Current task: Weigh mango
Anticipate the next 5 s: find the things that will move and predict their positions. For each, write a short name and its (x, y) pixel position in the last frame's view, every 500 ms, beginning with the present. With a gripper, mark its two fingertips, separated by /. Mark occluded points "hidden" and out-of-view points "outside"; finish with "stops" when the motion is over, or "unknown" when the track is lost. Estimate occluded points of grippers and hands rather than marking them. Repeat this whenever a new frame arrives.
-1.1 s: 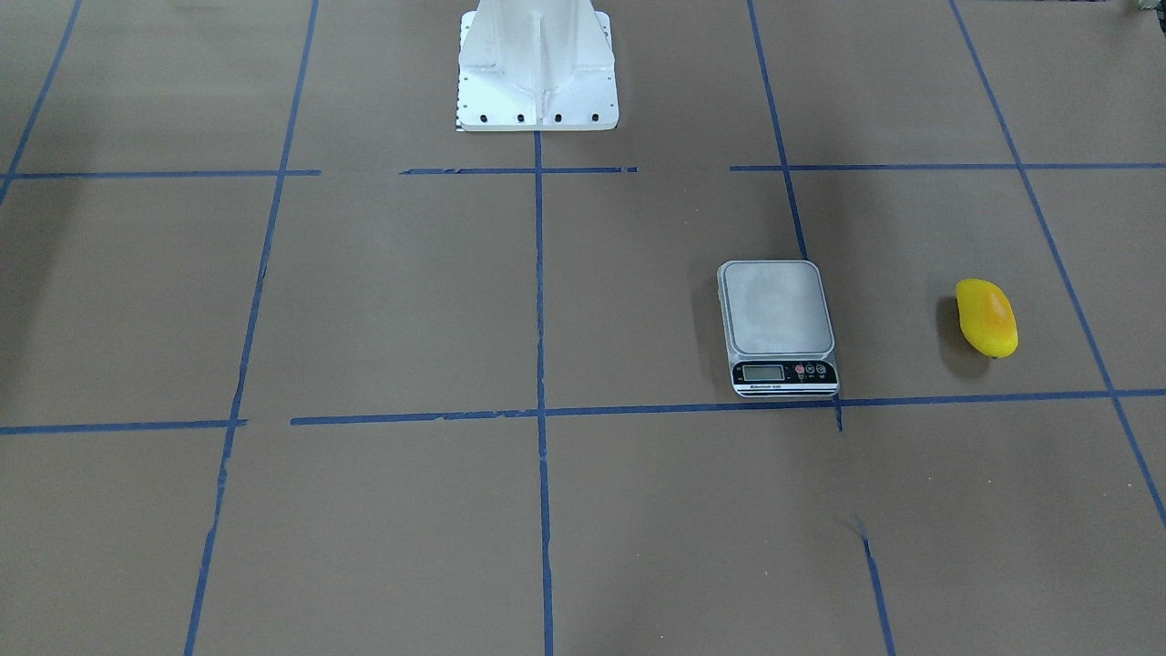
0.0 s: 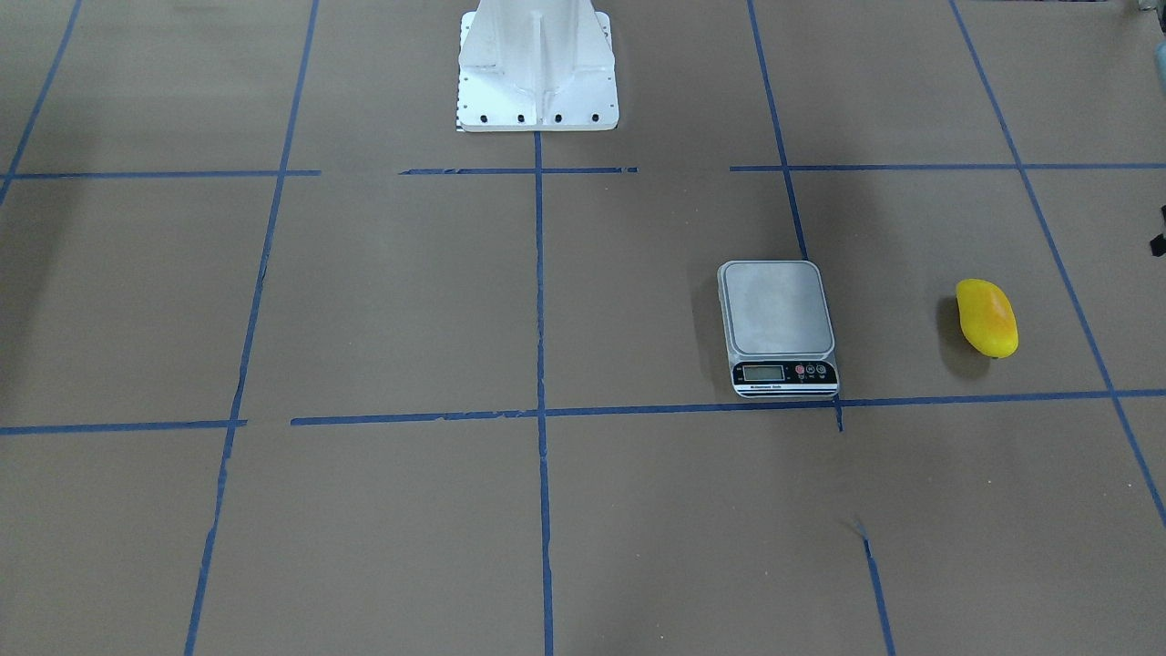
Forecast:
yellow mango: (986, 317) (981, 316) (977, 316) (969, 316) (939, 318) (892, 317) (822, 311) (800, 311) stops
black robot gripper: outside outside outside (945, 312)/(1000, 321) (915, 313)/(973, 319) (869, 312)/(928, 319) (801, 307)/(858, 319) (856, 300)/(919, 312) (961, 291)/(1032, 301) (1066, 282)/(1144, 291) outside

